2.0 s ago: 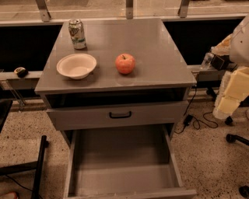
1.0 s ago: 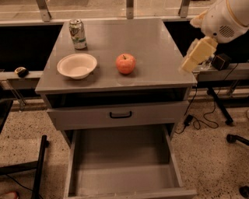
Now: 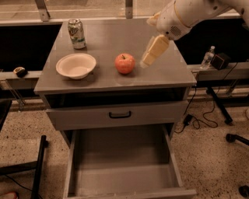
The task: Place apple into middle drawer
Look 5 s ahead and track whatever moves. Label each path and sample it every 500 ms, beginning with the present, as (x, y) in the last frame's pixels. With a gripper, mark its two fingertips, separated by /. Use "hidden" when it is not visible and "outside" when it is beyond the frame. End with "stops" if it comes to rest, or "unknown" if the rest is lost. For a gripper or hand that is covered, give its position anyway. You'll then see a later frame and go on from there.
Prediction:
red apple: (125, 64) (125, 64) (125, 64) (125, 64) (123, 64) (124, 64) (128, 66) (130, 78) (130, 86) (135, 93) (144, 106)
robot gripper with yellow fingers: (143, 65)/(148, 21) (129, 68)/(136, 30) (115, 71)/(124, 38) (112, 74)/(124, 47) (110, 74)/(121, 52) (114, 71)/(121, 52) (121, 75)/(122, 54) (123, 90)/(123, 65) (124, 97)/(123, 73) (129, 104)/(127, 81) (139, 118)/(136, 95)

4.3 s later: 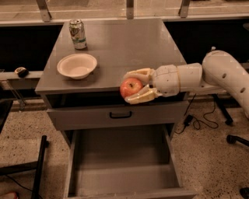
red apple: (131, 89) (141, 102) (150, 115) (155, 131) (154, 148) (151, 149) (141, 148) (134, 150) (132, 148) (126, 151) (122, 152)
robot gripper with yellow fingers: (126, 100)/(124, 77) (135, 113)/(133, 90) (145, 127)/(142, 104) (150, 142)/(148, 120) (149, 157)/(149, 137) (146, 158)/(145, 138) (135, 156)/(137, 138) (128, 158)/(130, 141) (125, 155)/(130, 139) (118, 157)/(123, 142) (115, 158)/(120, 143)

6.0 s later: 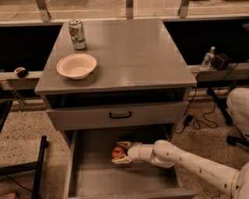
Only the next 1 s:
robot gripper with yellow fingers: (112, 161)/(117, 143) (114, 170)/(123, 136) (115, 171)/(125, 136)

